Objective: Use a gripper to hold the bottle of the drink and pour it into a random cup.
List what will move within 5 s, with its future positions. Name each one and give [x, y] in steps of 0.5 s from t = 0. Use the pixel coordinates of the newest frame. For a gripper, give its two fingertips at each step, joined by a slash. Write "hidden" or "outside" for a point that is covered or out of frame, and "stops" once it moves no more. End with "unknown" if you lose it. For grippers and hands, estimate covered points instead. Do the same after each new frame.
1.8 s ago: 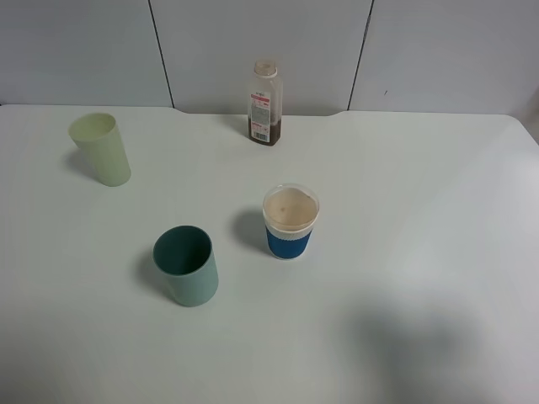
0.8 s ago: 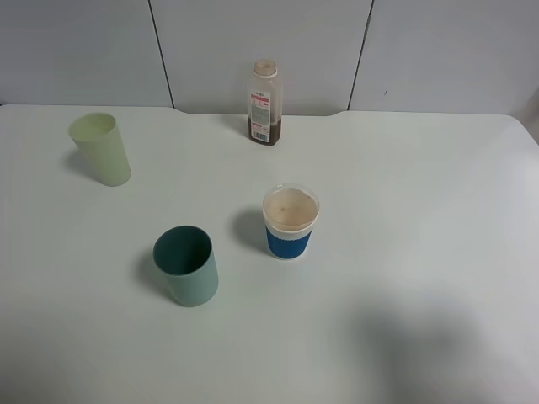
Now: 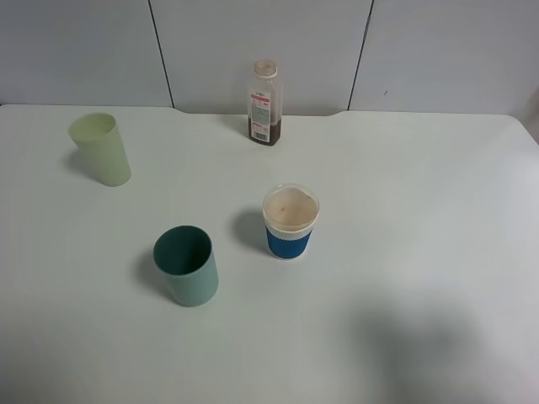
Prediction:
black robot gripper: outside outside outside outside outside [435, 129]/[436, 123] [370, 134]/[372, 129] [342, 128]/[343, 124] [318, 120]/[319, 116] [301, 125]/[303, 121] [278, 120]/[288, 113]

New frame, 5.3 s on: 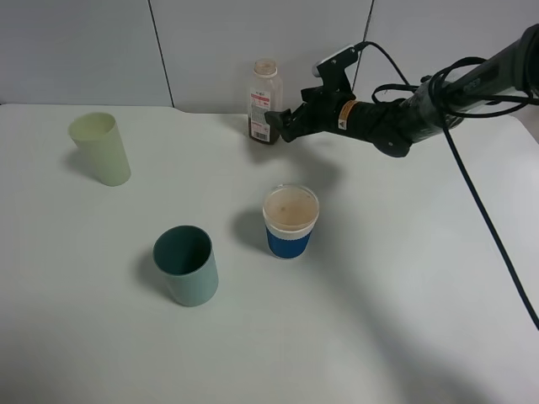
clear plastic drink bottle with pink label: [265, 104] [265, 104] [265, 104] [265, 104] [264, 104] [253, 74] [207, 54] [185, 81] [164, 108] [154, 119] [156, 124]
black robot gripper: [264, 116]/[280, 106] [247, 118]/[270, 98] [237, 119]/[262, 98] [246, 114]/[263, 101] [248, 113]/[264, 102] [235, 86]/[251, 75] [189, 71]/[211, 61] [170, 100]/[190, 79] [151, 130]/[170, 96] [146, 142]/[159, 102] [148, 147]/[157, 105]

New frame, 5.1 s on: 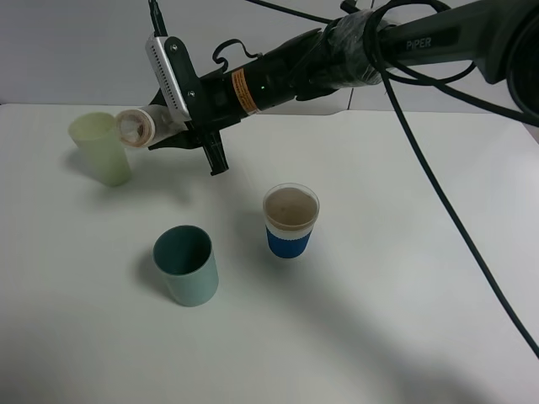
clear plastic drink bottle with pink label: [157, 125] [159, 133] [157, 133] [158, 141] [163, 142] [167, 147] [168, 165] [165, 173] [162, 176] [160, 177] [159, 178]
black robot gripper: [148, 147]/[157, 105] [160, 153]/[152, 114] [153, 155]/[152, 115] [167, 157]/[134, 130] [177, 154]/[137, 130] [186, 156]/[140, 135] [189, 174]/[141, 159] [185, 177]/[136, 168] [183, 175]/[133, 171] [180, 175]/[130, 173] [179, 176]/[129, 174]

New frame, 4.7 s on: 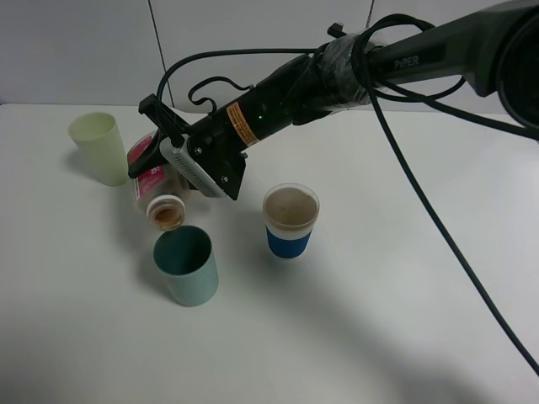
clear plastic drink bottle with pink label: [158, 178] [159, 178] [158, 178] [156, 176] [155, 173] [152, 173] [150, 173] [149, 173] [149, 173] [144, 174] [141, 168]
black robot gripper: [179, 175]/[129, 174] [179, 177]/[129, 173] [179, 175]/[128, 174] [176, 171]/[126, 172] [173, 166]/[124, 170] [169, 163]/[122, 171] [166, 160]/[120, 173] [165, 160]/[120, 173] [165, 160]/[120, 173] [160, 159]/[116, 175] [154, 152]/[112, 172]

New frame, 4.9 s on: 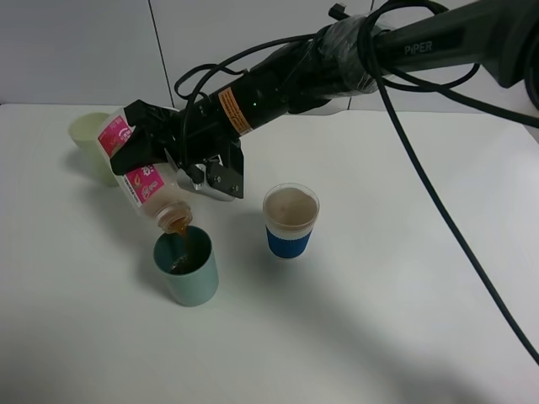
clear plastic drink bottle with pink label: [141, 167] [138, 171] [135, 170] [132, 169] [128, 169] [125, 170] [125, 171] [128, 171] [152, 141] [180, 108] [207, 74]
black robot gripper: [155, 151]/[113, 171] [150, 153]/[110, 175] [144, 151]/[106, 176] [138, 149]/[102, 177] [131, 150]/[98, 180] [126, 151]/[95, 183] [128, 154]/[95, 181] [145, 180]/[95, 163] [159, 155]/[129, 136] [173, 123]/[168, 108] [187, 90]/[207, 80]

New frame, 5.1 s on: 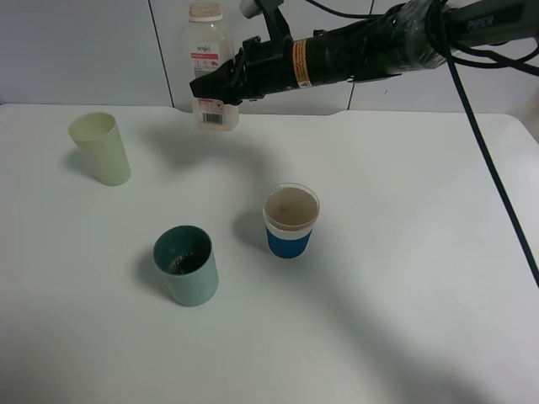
clear plastic drink bottle with pink label: [211, 69] [240, 95] [254, 111] [256, 117] [254, 114] [252, 111] [253, 116] [258, 121] stops
black robot gripper: [190, 85]/[213, 76] [222, 112]/[242, 100] [238, 128]/[257, 113] [243, 135]/[261, 119] [242, 132]/[261, 117] [237, 126]/[257, 113] [236, 129]/[256, 117] [236, 133]/[261, 117] [232, 136]/[266, 110] [227, 123]/[266, 91] [227, 63]/[263, 35]

